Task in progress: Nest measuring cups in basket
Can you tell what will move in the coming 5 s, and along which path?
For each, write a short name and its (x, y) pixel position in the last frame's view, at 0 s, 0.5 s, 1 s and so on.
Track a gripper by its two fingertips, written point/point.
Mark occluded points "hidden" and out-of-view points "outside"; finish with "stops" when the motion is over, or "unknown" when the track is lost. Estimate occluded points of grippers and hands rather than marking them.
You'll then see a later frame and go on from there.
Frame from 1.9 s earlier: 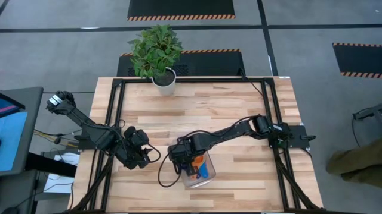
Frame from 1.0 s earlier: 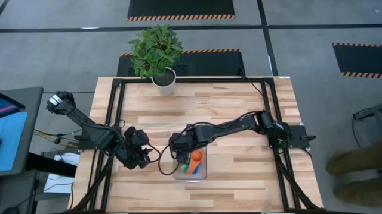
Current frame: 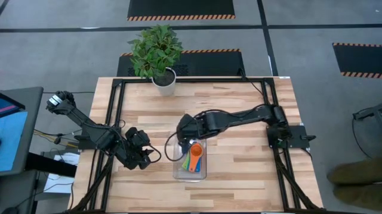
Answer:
robot's left gripper: (151, 144)/(153, 150) (151, 144)/(153, 150) (151, 144)/(153, 150) (151, 143)/(154, 149) (151, 143)/(154, 149) (151, 143)/(154, 149) (152, 145)/(155, 151) (156, 147)/(159, 153) (161, 146)/(164, 152) (161, 146)/(164, 151) (166, 143)/(169, 149)
robot's right gripper: (188, 131)/(188, 131) (197, 145)/(197, 145) (199, 147)/(199, 146) (198, 145)/(200, 142) (199, 158)/(199, 154) (197, 170)/(197, 168) (202, 170)/(202, 170) (204, 167)/(204, 166) (192, 164)/(192, 163) (183, 164)/(183, 164) (180, 160)/(180, 160)

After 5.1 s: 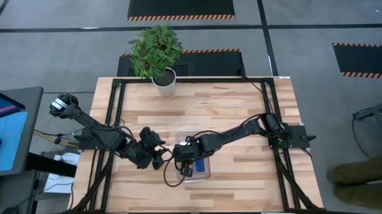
clear plastic basket: (192, 156) (199, 154) (202, 153) (202, 153) (202, 153) (193, 153) (186, 152) (185, 152) (185, 152) (185, 152) (182, 154)
nested colorful measuring cups: (197, 158) (203, 153) (205, 151) (205, 151) (205, 151) (196, 151) (190, 151) (189, 152) (190, 151) (191, 150) (187, 152)
robot's left gripper: (166, 143)/(169, 149) (166, 143)/(168, 149) (166, 142)/(168, 148) (175, 142)/(176, 148) (191, 139)/(190, 145) (189, 141)/(188, 145) (177, 149)/(178, 153) (177, 155)/(177, 159) (182, 157)/(182, 160) (189, 157)/(188, 160) (174, 135)/(174, 138)
robot's right gripper: (181, 160)/(181, 160) (194, 160)/(194, 160) (189, 160)/(189, 160) (209, 149)/(209, 149) (209, 152)/(210, 151) (209, 151)/(210, 151) (210, 151)/(210, 151) (210, 153)/(210, 153) (210, 154)/(211, 153) stops

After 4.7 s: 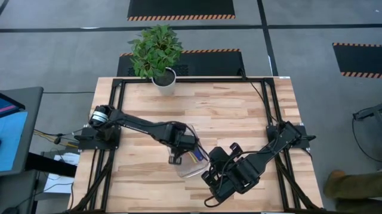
clear plastic basket: (185, 152) (180, 156) (174, 161) (170, 165) (168, 166) stops
nested colorful measuring cups: (191, 150) (185, 153) (179, 156) (173, 159) (171, 161) stops
robot's left gripper: (182, 146)/(182, 150) (168, 136)/(167, 140) (158, 154)/(158, 158) (151, 174)/(153, 177) (151, 168)/(152, 171) (146, 180)/(145, 183) (118, 149)/(117, 152) (126, 157)/(123, 160) (145, 138)/(143, 140) (149, 133)/(148, 135) (149, 134)/(148, 136)
robot's right gripper: (211, 155)/(211, 154) (211, 157)/(212, 156) (211, 157)/(212, 156) (212, 158)/(212, 158) (212, 159)/(212, 158) (220, 169)/(220, 167) (219, 170)/(218, 167) (217, 167)/(216, 165) (207, 146)/(206, 144) (208, 140)/(207, 138) (223, 131)/(222, 130)

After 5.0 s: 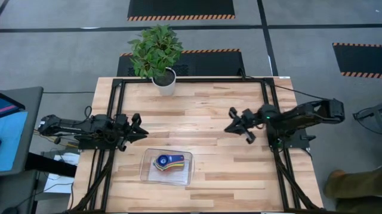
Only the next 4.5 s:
robot's right gripper: (223, 131)/(222, 130) (234, 134)/(233, 133) (243, 128)/(242, 126) (242, 119)/(242, 117) stops

